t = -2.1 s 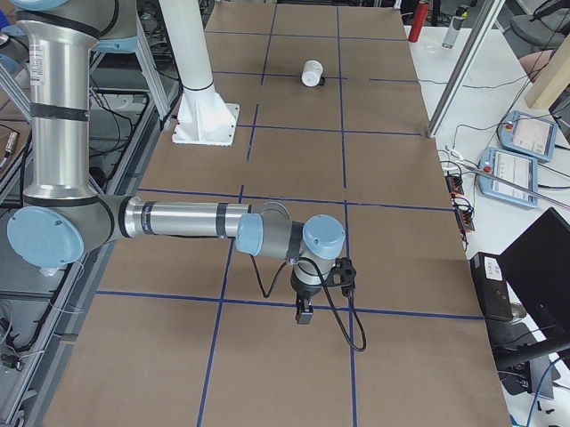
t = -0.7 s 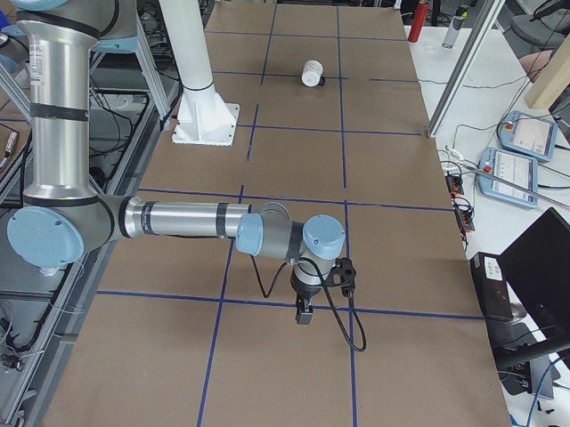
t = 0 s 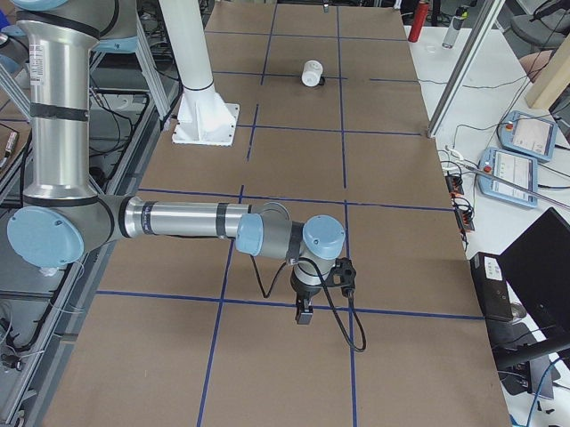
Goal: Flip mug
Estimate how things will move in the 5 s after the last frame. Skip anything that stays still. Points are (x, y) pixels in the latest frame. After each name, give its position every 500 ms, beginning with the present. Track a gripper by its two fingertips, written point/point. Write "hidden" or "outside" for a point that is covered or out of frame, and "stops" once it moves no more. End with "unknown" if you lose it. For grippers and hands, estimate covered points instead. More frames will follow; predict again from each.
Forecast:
robot's left gripper: (321, 11)/(322, 16) (318, 24)/(321, 24) (318, 34)/(323, 30) (320, 46)/(325, 38) (323, 51)/(324, 44) (318, 58)/(317, 51) (314, 62)/(313, 55) (314, 66)/(313, 58) (312, 69)/(311, 62) (311, 73)/(310, 66) (310, 72)/(310, 69)

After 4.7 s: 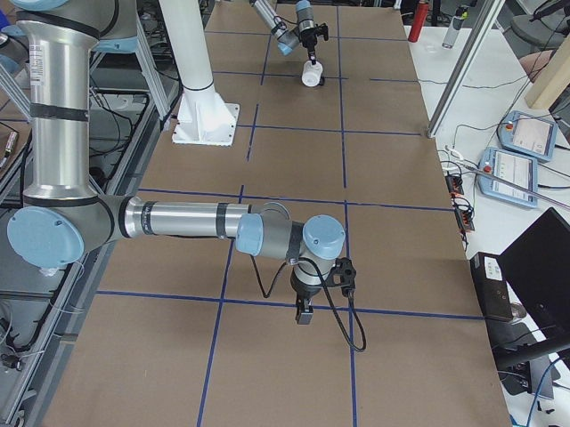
white mug with black handle: (313, 74) (312, 72) (314, 72) (323, 78) (331, 84) (328, 99) (324, 116) (320, 120) stops
robot's left gripper: (311, 73)/(310, 67) (309, 69)/(309, 68) (308, 64)/(308, 63) (314, 66)/(314, 65) (331, 78)/(331, 77) (337, 101)/(337, 101) (326, 119)/(326, 120) (319, 126)/(319, 127) stops

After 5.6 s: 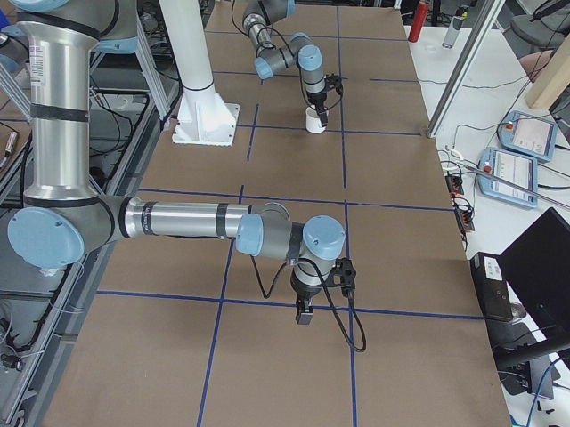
robot's left gripper: (316, 113)/(321, 127) (321, 91)/(326, 103) (339, 47)/(341, 58) outside/(350, 4) outside outside outside stops

